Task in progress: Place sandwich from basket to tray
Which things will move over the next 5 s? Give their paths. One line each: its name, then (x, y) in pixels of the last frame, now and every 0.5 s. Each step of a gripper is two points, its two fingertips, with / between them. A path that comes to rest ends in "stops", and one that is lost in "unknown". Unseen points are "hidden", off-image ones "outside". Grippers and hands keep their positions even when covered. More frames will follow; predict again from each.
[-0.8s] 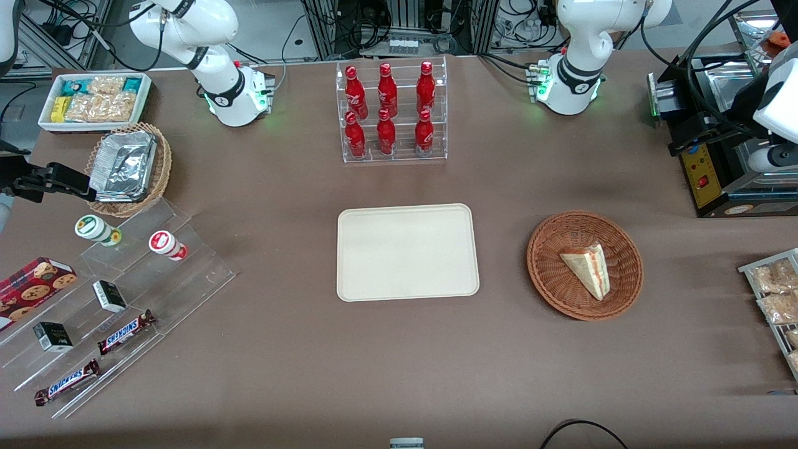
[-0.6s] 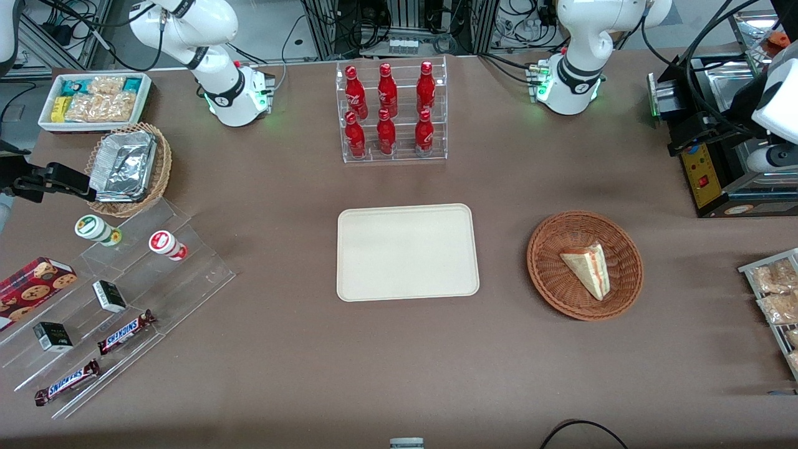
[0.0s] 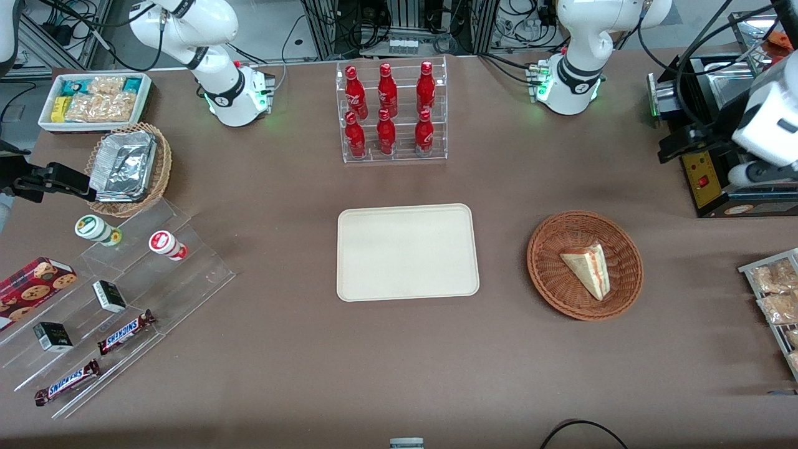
triangular sandwich: (589, 268) (589, 268) (589, 268) (589, 268) (589, 268) (589, 268) (589, 268) (589, 268) (586, 264) (540, 255) (477, 254)
gripper: (661, 159)/(712, 151) (628, 198)/(671, 191) (612, 218)/(652, 211) (604, 242)/(637, 230) (599, 265)/(619, 239) (586, 267)/(606, 241) (584, 266)/(604, 240) (583, 267)/(597, 248) (589, 259)/(596, 251) (549, 250)/(554, 247) (466, 234)/(472, 232)

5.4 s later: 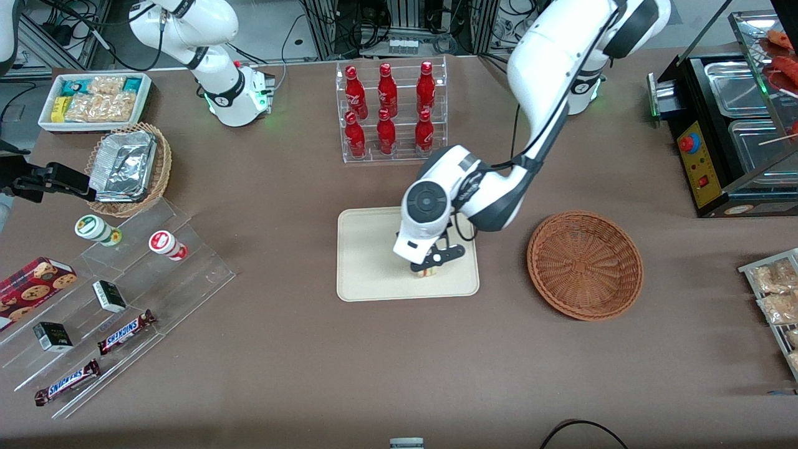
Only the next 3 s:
gripper: (422, 237)/(428, 235) (408, 239)/(413, 237) (405, 242)/(417, 237) (389, 246)/(421, 232) (398, 226)/(434, 212) (480, 225)/(522, 213) (582, 210)/(630, 206)

